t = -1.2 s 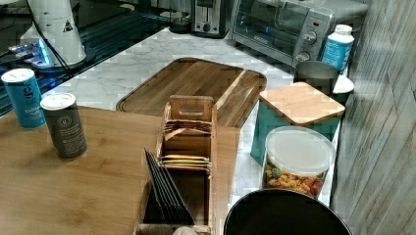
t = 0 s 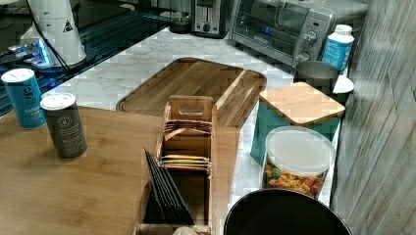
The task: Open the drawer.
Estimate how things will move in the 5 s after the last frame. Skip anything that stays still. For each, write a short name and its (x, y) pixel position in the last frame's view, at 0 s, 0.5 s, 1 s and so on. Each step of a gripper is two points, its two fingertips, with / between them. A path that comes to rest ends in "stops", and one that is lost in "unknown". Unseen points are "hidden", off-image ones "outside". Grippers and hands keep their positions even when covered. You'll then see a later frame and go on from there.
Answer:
black robot gripper: outside outside outside (163, 34)/(170, 19) (159, 51)/(166, 35) (153, 72)/(162, 56) (148, 92)/(158, 75) (145, 112)/(157, 94) (141, 118)/(156, 102) (139, 121)/(154, 106) (137, 123)/(152, 110)

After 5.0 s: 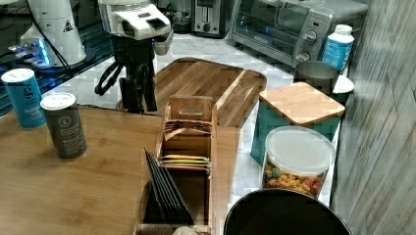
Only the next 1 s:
wooden drawer: (120, 159) (126, 147) (133, 134)
black robot gripper: (137, 123)/(152, 110) (146, 113)/(162, 100) (154, 103)/(172, 90)

